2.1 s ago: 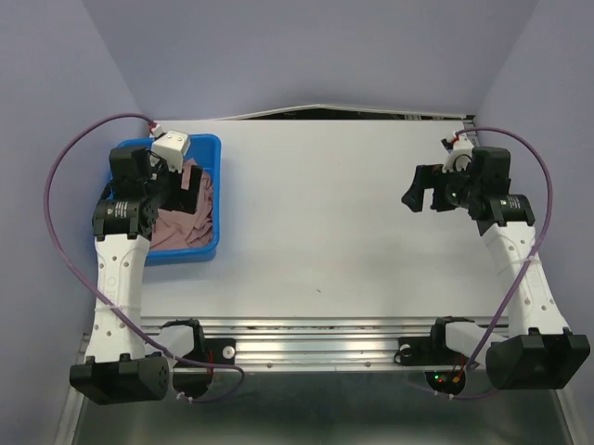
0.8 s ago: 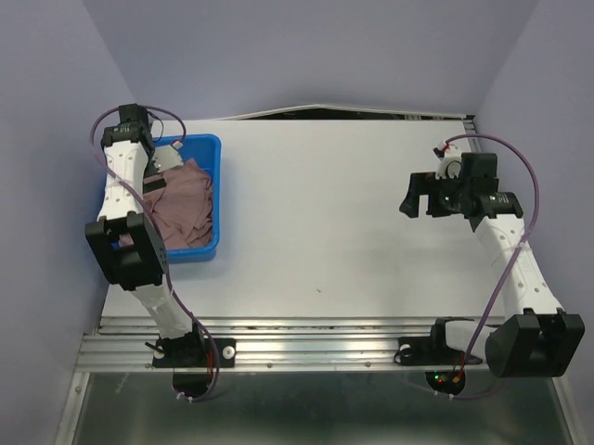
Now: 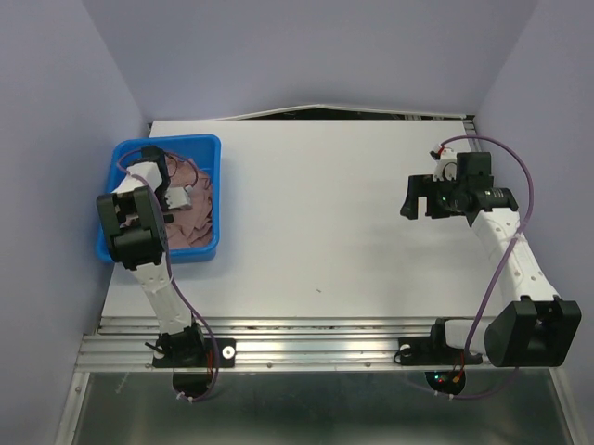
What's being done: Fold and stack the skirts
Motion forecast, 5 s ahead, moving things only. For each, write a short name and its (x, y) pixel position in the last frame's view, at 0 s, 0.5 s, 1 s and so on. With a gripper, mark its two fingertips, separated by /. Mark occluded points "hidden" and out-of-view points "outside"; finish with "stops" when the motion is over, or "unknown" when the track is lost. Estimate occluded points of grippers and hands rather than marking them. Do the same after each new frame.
pink ruffled skirt: (169, 204) (163, 195) (178, 139) (288, 150) (334, 219) (329, 220) (329, 220) (328, 220) (328, 220) (327, 232) (329, 240)
robot's left gripper: (129, 205)/(135, 229) (122, 182)/(122, 182) (127, 58)/(127, 58) (277, 94)/(277, 94) (320, 176)/(327, 200) (280, 161)/(298, 189) (235, 190)/(255, 201) (223, 184)/(244, 192) (226, 185)/(245, 193) (262, 194)/(276, 209) (297, 199)/(305, 212)
robot's right gripper: (401, 211)/(430, 209) (401, 211)/(430, 208) (402, 208)/(432, 205) (411, 205)/(442, 203) (423, 206)/(455, 206) (401, 210)/(426, 206) (324, 223)/(340, 199) (302, 228)/(306, 203) (311, 188)/(311, 187) (365, 247)/(365, 247) (369, 260)/(369, 260)

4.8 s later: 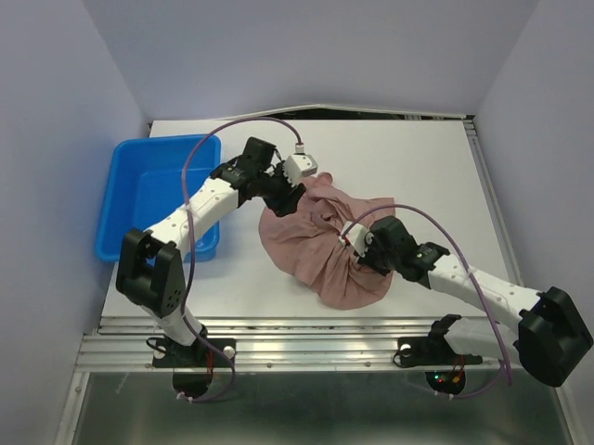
pink ruffled skirt: (329, 240) (329, 240) (329, 240) (329, 240) (342, 231) (330, 236) (317, 241) (311, 236) stops
robot's left gripper: (288, 197)/(296, 210) (307, 206)/(316, 219) (315, 201)/(325, 210) (315, 209)/(316, 209) (302, 161)/(302, 161) (277, 231)/(277, 231) (290, 220)/(290, 220) (285, 216)/(285, 216) (284, 216)/(284, 216) (284, 216)/(284, 216) (277, 211)/(279, 213)
robot's right gripper: (368, 260)/(369, 259) (369, 260)/(369, 259) (370, 259)/(370, 259) (376, 255)/(376, 255) (397, 211)/(398, 210) (392, 230)/(395, 227) (387, 255)/(400, 233) (363, 264)/(371, 243) (342, 273)/(348, 255) (339, 269)/(347, 251) (350, 247)/(350, 247)

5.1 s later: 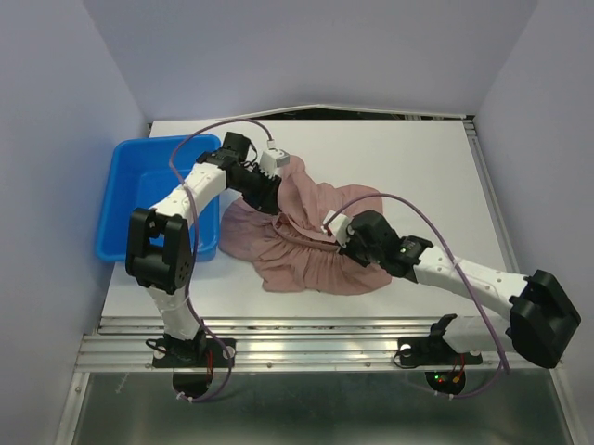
pink ruffled skirt: (307, 235) (307, 235) (308, 235) (309, 235) (309, 236) (310, 236) (313, 229) (326, 198) (329, 187) (325, 177) (332, 196)
robot's left gripper: (272, 207)/(279, 213) (273, 206)/(273, 228) (282, 209)/(277, 231) (287, 225)/(279, 244) (287, 232)/(277, 251) (284, 240)/(278, 253) (283, 234)/(283, 234) (287, 131)/(287, 131) (304, 139)/(304, 139) (289, 131)/(289, 131) (286, 141)/(286, 141)
robot's right gripper: (351, 246)/(351, 246) (354, 247)/(354, 247) (356, 250)/(356, 250) (357, 252)/(357, 252) (358, 252)/(358, 252) (359, 251)/(359, 251) (363, 247)/(363, 247) (378, 148)/(378, 148) (374, 135)/(374, 135) (383, 119)/(383, 119) (387, 130)/(387, 130)

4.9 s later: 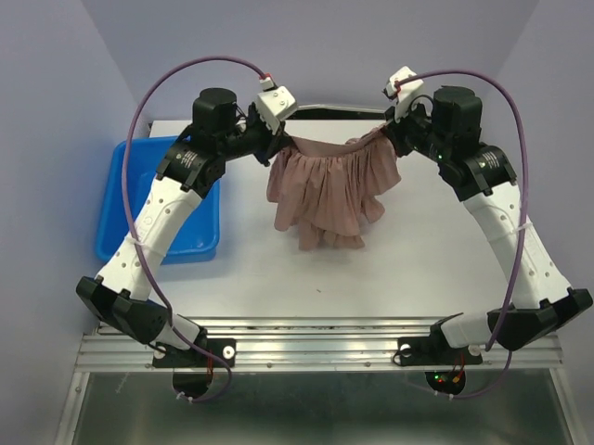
pink ruffled skirt: (332, 186) (333, 231) (327, 283) (324, 277) (328, 246) (330, 244) (323, 250) (320, 232) stops
robot's left gripper: (292, 139)/(292, 139) (275, 200)/(275, 200) (264, 230)/(264, 230) (286, 222)/(286, 222) (306, 179)/(306, 179) (284, 165)/(292, 169) (293, 227)/(294, 229) (308, 195)/(312, 199) (282, 204)/(292, 222) (287, 228)/(293, 247) (295, 145)/(304, 160)
robot's right gripper: (383, 126)/(383, 126) (397, 195)/(397, 195) (399, 228)/(399, 228) (376, 229)/(376, 229) (383, 211)/(383, 211) (392, 230)/(392, 230) (383, 252)/(383, 252) (378, 252)/(386, 256) (378, 225)/(389, 221) (356, 193)/(371, 186) (363, 180)/(378, 171)

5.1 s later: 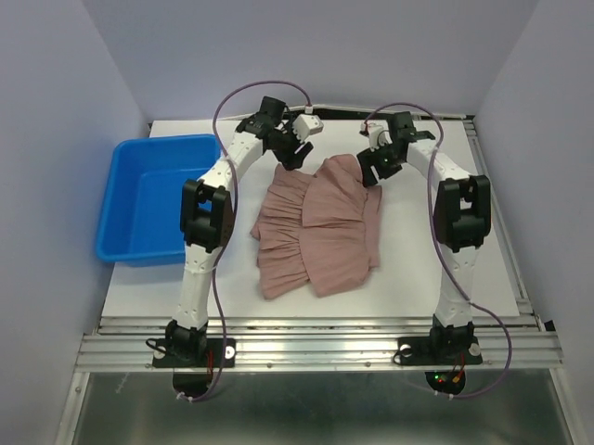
pink ruffled skirt: (320, 227) (320, 227) (318, 223) (316, 221) (317, 236) (318, 233) (318, 233) (318, 227) (316, 199) (316, 218) (316, 218)
robot's left gripper: (294, 152)/(303, 167) (296, 180)/(299, 185) (292, 178)/(292, 178) (278, 172)/(278, 172) (266, 227)/(270, 238) (275, 184)/(283, 203) (276, 224)/(279, 242) (277, 201)/(277, 201) (270, 164)/(270, 164) (274, 241)/(274, 241) (267, 222)/(273, 237)
robot's right gripper: (364, 185)/(379, 176) (369, 191)/(370, 190) (369, 182)/(369, 182) (372, 177)/(372, 177) (363, 231)/(363, 231) (358, 196)/(358, 195) (359, 203)/(359, 203) (361, 193)/(361, 193) (363, 161)/(363, 161) (360, 212)/(361, 210) (365, 220)/(374, 198)

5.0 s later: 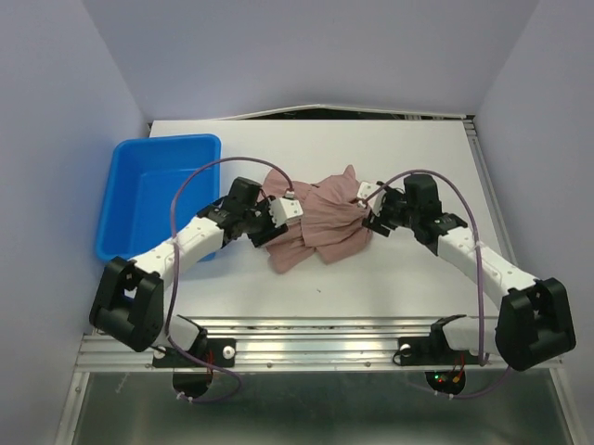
pink ruffled skirt: (316, 218) (316, 218) (322, 222) (323, 227) stops
robot's left gripper: (267, 222)/(273, 237) (278, 226)/(284, 235) (276, 217)/(282, 223) (271, 176)/(283, 189) (292, 219)/(300, 245) (324, 230)/(329, 251) (313, 222)/(323, 244) (302, 215)/(314, 235) (296, 214)/(308, 234) (316, 266)/(317, 293) (327, 262)/(327, 287)
robot's right gripper: (365, 220)/(374, 198) (343, 180)/(350, 168) (354, 241)/(359, 233) (335, 246)/(344, 237) (328, 222)/(336, 215) (332, 219)/(341, 213) (351, 231)/(361, 224) (354, 230)/(354, 230) (326, 210)/(326, 210) (318, 232)/(318, 232) (319, 240)/(319, 240)

